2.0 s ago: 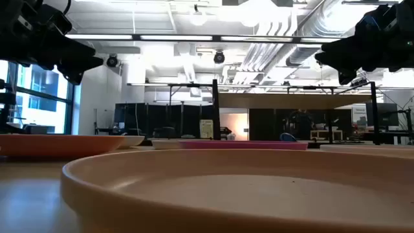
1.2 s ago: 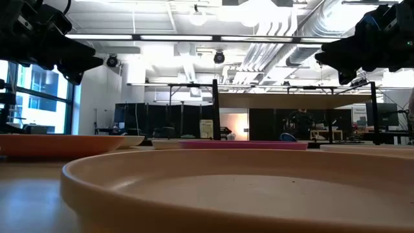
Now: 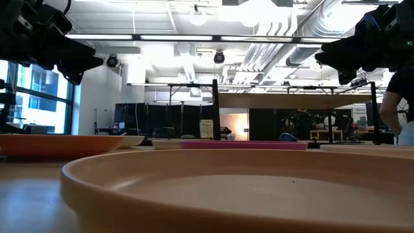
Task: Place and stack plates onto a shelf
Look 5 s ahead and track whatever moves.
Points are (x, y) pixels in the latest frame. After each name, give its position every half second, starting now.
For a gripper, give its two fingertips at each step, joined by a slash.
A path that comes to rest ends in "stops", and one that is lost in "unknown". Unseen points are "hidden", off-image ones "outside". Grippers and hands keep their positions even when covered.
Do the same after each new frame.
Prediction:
robot's left gripper: (102, 61)/(95, 53) (107, 62)/(103, 53) (109, 50)/(107, 38) (104, 16)/(100, 3) (101, 7)/outside outside outside outside (117, 4)/outside (117, 7)/outside (118, 16)/(117, 3)
robot's right gripper: (322, 50)/(316, 57) (322, 50)/(316, 57) (322, 50)/(316, 57) (322, 50)/(316, 57) (321, 49)/(316, 58) outside/(322, 7) (322, 2)/(321, 13) (342, 38)/(346, 49) (349, 56)/(357, 66) (350, 90)/(361, 98) (361, 138)/(371, 140)

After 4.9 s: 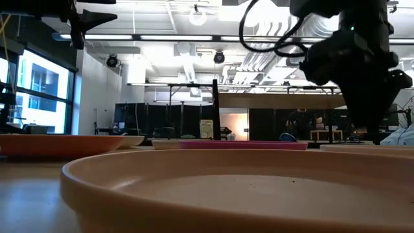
peach plate: (393, 155) (393, 155) (396, 156) (398, 142) (392, 114) (377, 80) (355, 56) (331, 60) (315, 58) (305, 60) (310, 71)
robot's left gripper: (118, 16)/(117, 3) (118, 16)/(117, 4) (118, 18)/(117, 6) (118, 21)/(117, 8) (118, 21)/(117, 8) (118, 21)/(117, 8) (118, 21)/(117, 9) (118, 21)/(117, 9) (118, 21)/(117, 9) (118, 26)/(119, 14) (119, 26)/(119, 15)
robot's right gripper: (360, 130)/(370, 133) (363, 159)/(372, 158) (363, 165)/(368, 163) (361, 145)/(361, 145) (353, 101)/(353, 101) (341, 59)/(341, 59) (325, 32)/(325, 32) (302, 45)/(302, 45) (293, 43)/(293, 43) (294, 49)/(294, 49) (305, 66)/(305, 66)

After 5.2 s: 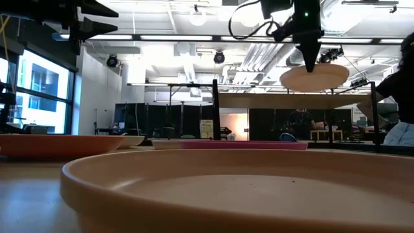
peach plate: (314, 78) (314, 81) (314, 84) (315, 85) (315, 86) (316, 86) (317, 89) (317, 92) stops
robot's right gripper: (310, 72)/(310, 72) (307, 79)/(307, 79) (307, 81)/(307, 81) (308, 80)/(308, 80) (305, 81)/(305, 81) (307, 82)/(307, 82) (307, 83)/(307, 83) (306, 82)/(307, 83) (295, 80)/(296, 81) (296, 89)/(298, 89) (300, 90)/(302, 90)

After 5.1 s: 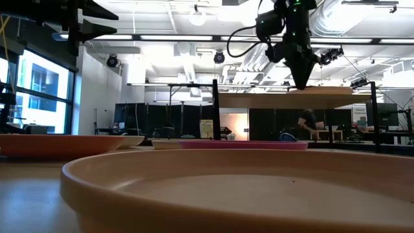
robot's left gripper: (117, 30)/(119, 19) (119, 25)/(119, 13) (121, 8)/outside (71, 18)/outside (19, 34)/(10, 13) outside outside outside outside outside outside
robot's right gripper: (299, 89)/(301, 89) (292, 83)/(294, 85) (275, 73)/(278, 76) (263, 55)/(267, 59) (268, 49)/(272, 54) (274, 43)/(277, 48) (275, 43)/(277, 48) (275, 43)/(277, 48) (278, 41)/(279, 46) (280, 38)/(281, 43) (286, 32)/(287, 38)

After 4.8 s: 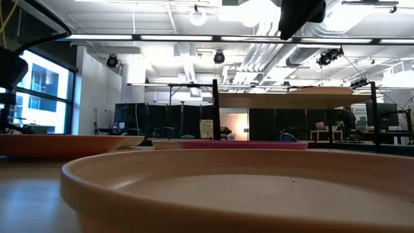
pale green plate: hidden (0, 153) (3, 67) (70, 55) (153, 62) (169, 68) (182, 73) (184, 77) (188, 79) (203, 76) (230, 63)
robot's left gripper: outside outside outside (64, 63)/(64, 63) (118, 74)/(118, 73) (136, 77)/(136, 77) (140, 79)/(140, 79) (141, 79)/(141, 79) (148, 76)/(150, 74) (156, 70)/(163, 63) (156, 36)/(161, 26)
robot's right gripper: (283, 35)/(284, 40) (289, 30)/(290, 36) (292, 26)/(294, 32) (246, 5)/(250, 13) (235, 19)/(239, 25) (229, 29)/(235, 37) (231, 60)/(237, 65) (235, 72)/(235, 73) (237, 73)/(237, 73) (245, 77)/(245, 77) (264, 70)/(264, 70)

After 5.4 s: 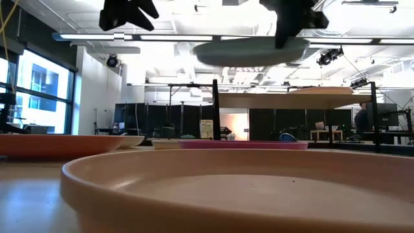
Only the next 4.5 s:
pale green plate: (251, 52) (272, 55) (293, 58) (312, 63) (314, 75) (315, 82) (317, 83) (318, 84) stops
robot's left gripper: (153, 29)/(157, 19) (148, 42)/(151, 35) (146, 50)/(147, 45) (146, 53)/(147, 49) (148, 57)/(149, 54) stops
robot's right gripper: (279, 50)/(279, 50) (301, 35)/(301, 35) (328, 40)/(328, 40) (343, 63)/(343, 63) (345, 75)/(345, 75) (343, 82)/(343, 82) (348, 84)/(348, 84) (351, 84)/(351, 84) (347, 88)/(347, 88) (345, 88)/(345, 88)

